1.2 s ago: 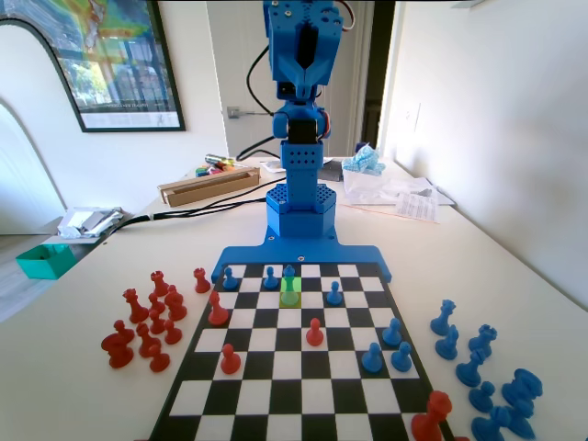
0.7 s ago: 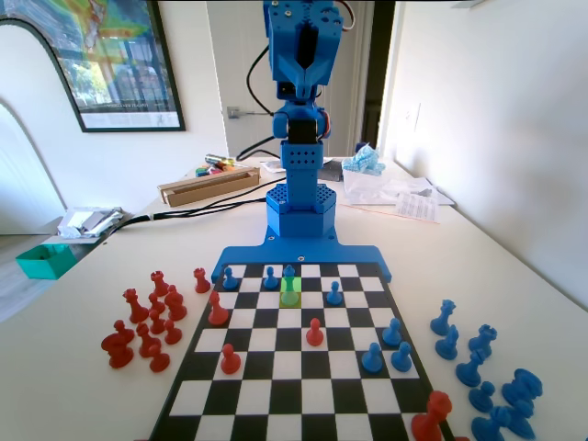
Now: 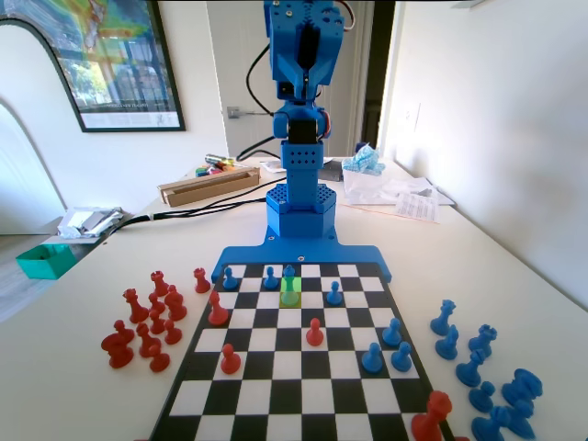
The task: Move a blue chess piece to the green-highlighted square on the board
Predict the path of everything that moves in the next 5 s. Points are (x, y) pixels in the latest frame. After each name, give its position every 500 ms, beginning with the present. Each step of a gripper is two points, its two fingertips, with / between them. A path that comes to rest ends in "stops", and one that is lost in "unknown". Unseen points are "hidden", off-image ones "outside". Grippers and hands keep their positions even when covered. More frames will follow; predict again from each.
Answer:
gripper: (298, 121)/(307, 121) (300, 119)/(300, 119) (320, 124)/(320, 124) (299, 153)/(299, 153) (289, 200)/(296, 196) (266, 244)/(280, 236) (271, 280)/(288, 269) (285, 297)/(300, 286) (289, 303)/(303, 292) (290, 308)/(301, 299) (290, 307)/(294, 304)

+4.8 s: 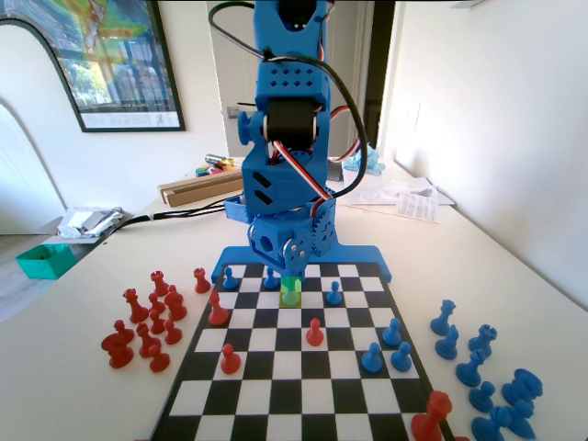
blue chess king: (291, 287) (290, 280) (290, 270) (292, 267) (292, 267) (291, 271) stops
gripper: (290, 307)/(294, 304) (288, 299)/(292, 296) (289, 290)/(292, 287) (290, 285)/(293, 282) (291, 286)/(294, 283) (293, 292)/(299, 287) (290, 286)/(301, 277) (294, 232)/(297, 230) (313, 96)/(313, 96) (297, 96)/(297, 96) (298, 118)/(298, 118)

